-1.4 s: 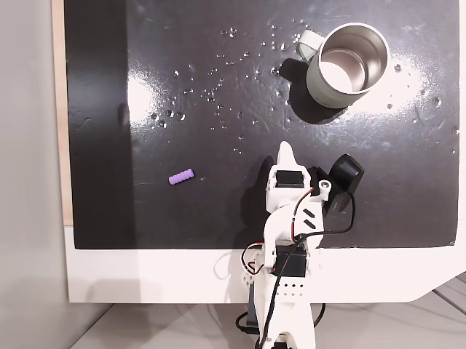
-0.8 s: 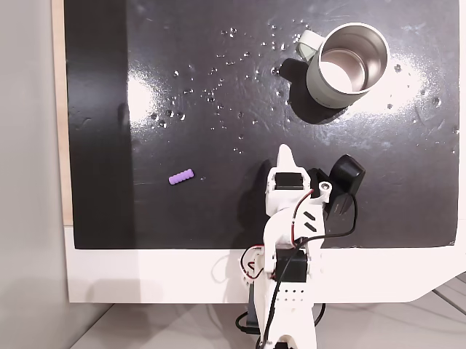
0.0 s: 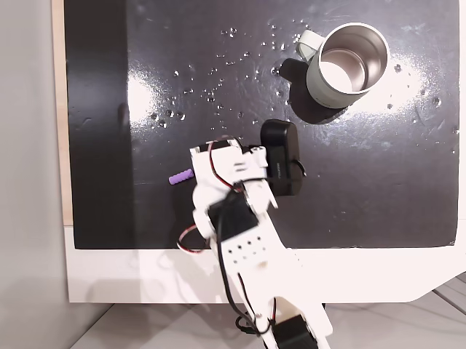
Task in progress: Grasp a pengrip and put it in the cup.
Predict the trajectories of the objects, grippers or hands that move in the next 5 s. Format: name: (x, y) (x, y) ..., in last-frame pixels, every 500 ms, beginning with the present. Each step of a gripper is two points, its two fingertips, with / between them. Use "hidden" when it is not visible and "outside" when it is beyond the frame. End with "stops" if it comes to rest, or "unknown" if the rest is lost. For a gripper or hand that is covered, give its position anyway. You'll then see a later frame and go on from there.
purple ribbed pen grip: (181, 177) hidden hidden hidden hidden hidden hidden hidden (314, 97) (331, 76) (350, 65)
gripper: (214, 155)/(214, 155) (192, 161)/(192, 161) (191, 171)/(190, 171) (186, 180)/(181, 166) (189, 184)/(185, 174) (192, 177)/(191, 176) (184, 165)/(184, 165) (235, 144)/(235, 144) (310, 112)/(310, 112) (341, 79)/(341, 79) (356, 72)/(356, 72)

